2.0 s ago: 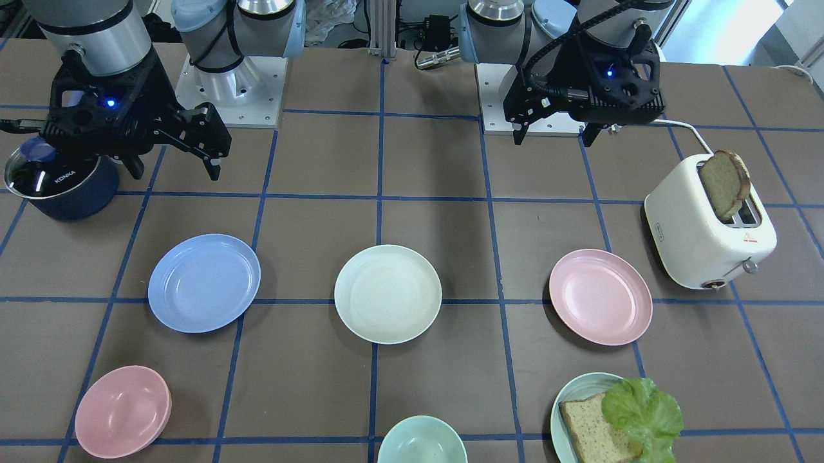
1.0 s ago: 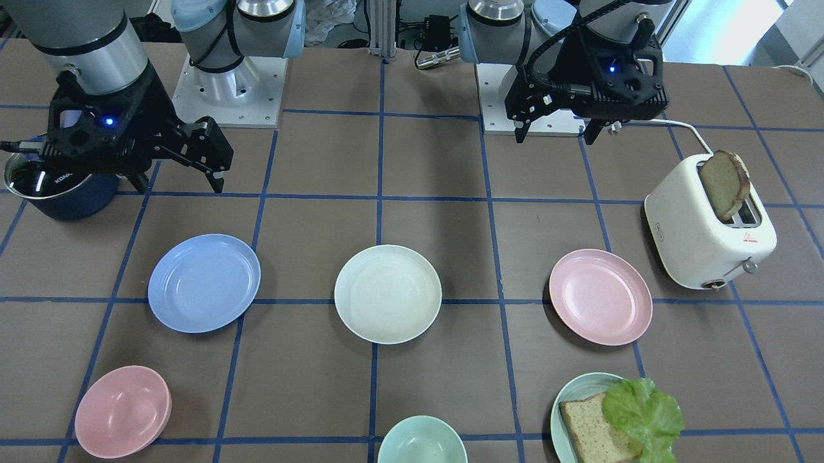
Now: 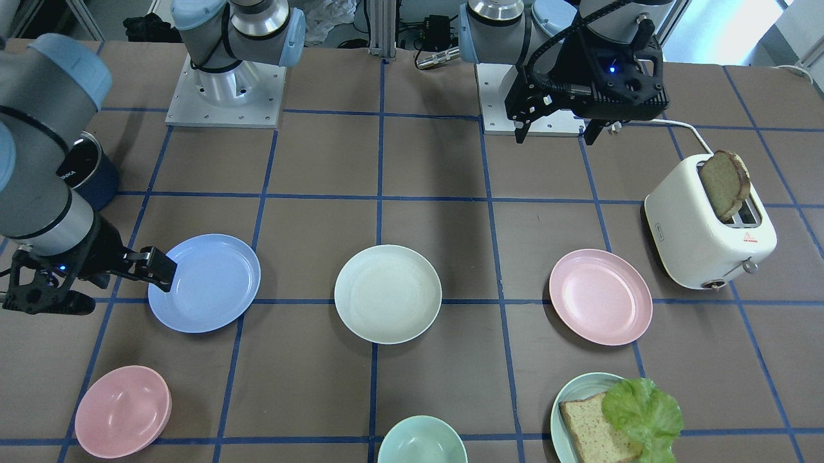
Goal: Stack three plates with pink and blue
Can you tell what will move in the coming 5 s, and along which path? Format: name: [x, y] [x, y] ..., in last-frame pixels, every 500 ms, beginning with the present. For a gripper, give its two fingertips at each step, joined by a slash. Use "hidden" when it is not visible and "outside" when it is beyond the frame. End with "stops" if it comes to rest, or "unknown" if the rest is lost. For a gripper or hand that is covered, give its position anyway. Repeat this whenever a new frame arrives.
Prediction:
blue plate: [203, 283] [203, 283] [204, 283] [206, 283] [209, 283] [207, 285] [200, 290] [194, 294] stops
robot's right gripper: [157, 290]/[103, 286] [165, 291]/[122, 285] [173, 287]/[134, 281] [177, 287]/[141, 285] [172, 289]/[161, 289] [161, 291]/[159, 291] [148, 287]/[146, 287] stops

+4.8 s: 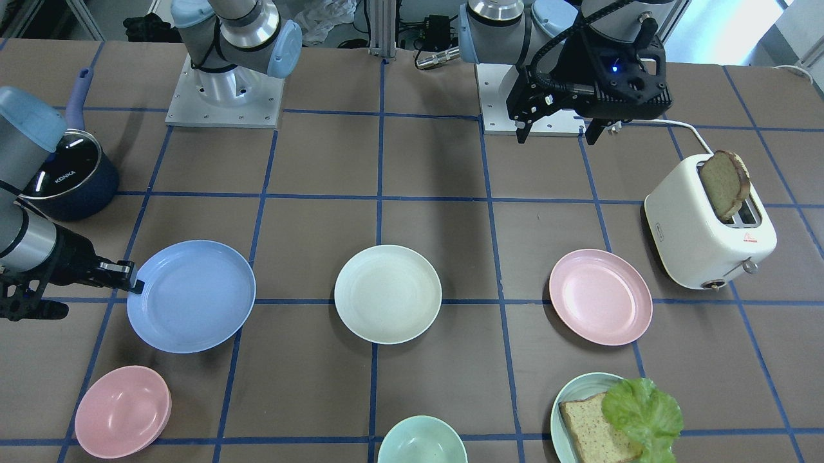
pink plate: [600, 297] [600, 297] [600, 297] [600, 297] [596, 297] [589, 298] [583, 298] [514, 286] [440, 274] [401, 278] [393, 284]
robot's left gripper: [584, 141]/[522, 140] [583, 145]/[521, 144] [570, 223]/[515, 223] [565, 273]/[520, 273] [563, 277]/[533, 278] [551, 282]/[546, 282] [542, 287]/[539, 287] [474, 287]/[472, 287] [388, 269]/[386, 269] [352, 273]/[349, 274] [340, 273]/[337, 273]

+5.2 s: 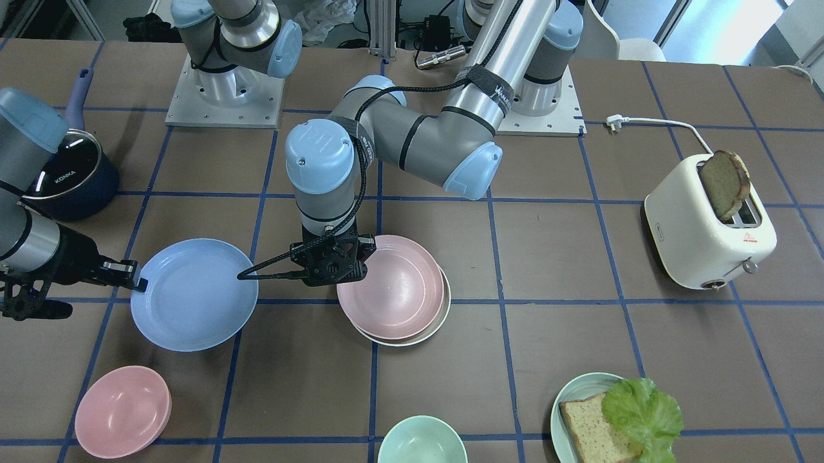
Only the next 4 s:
blue plate: [194, 295] [194, 295] [247, 295] [308, 295] [355, 292] [380, 284] [390, 284] [393, 288] [395, 292]
robot's left gripper: [344, 273]/[332, 274] [380, 276]/[329, 282] [473, 259]/[415, 260] [536, 183]/[474, 178] [547, 169]/[484, 164] [553, 172]/[489, 170] [557, 167]/[493, 166] stops
robot's right gripper: [147, 284]/[145, 284] [147, 284]/[145, 284] [185, 285]/[182, 285] [263, 279]/[261, 279] [329, 266]/[326, 265] [338, 262]/[336, 262] [342, 267]/[337, 266] [324, 298]/[284, 290] [259, 278]/[196, 275]

